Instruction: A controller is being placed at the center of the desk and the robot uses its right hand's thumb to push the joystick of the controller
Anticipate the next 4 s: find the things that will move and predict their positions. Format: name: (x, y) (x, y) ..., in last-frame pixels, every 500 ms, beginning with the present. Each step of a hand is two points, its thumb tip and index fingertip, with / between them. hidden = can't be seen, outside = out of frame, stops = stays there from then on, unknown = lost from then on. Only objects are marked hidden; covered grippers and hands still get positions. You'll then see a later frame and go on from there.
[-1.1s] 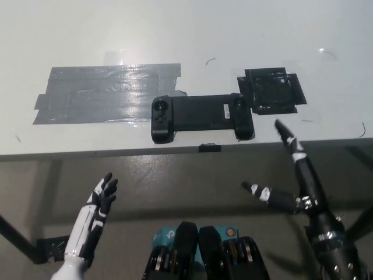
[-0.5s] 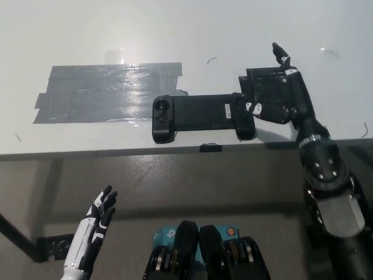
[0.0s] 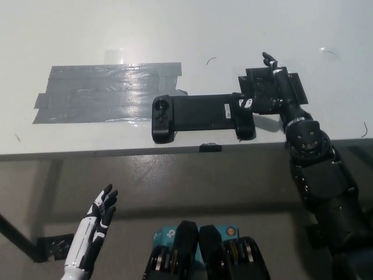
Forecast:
left robot hand: (114, 208)/(110, 185) (115, 205)/(111, 182) (115, 202)/(111, 179) (115, 200)/(111, 178) (116, 199)/(112, 176) (117, 201)/(114, 179) (117, 202)/(114, 179) stops
right robot hand: (235, 102)/(264, 53) (239, 97)/(264, 59) (243, 86)/(274, 40) (243, 75)/(290, 10) (257, 182)/(293, 114) (251, 221)/(285, 164) (251, 225)/(284, 168) (250, 226)/(283, 170) (250, 227)/(281, 172)

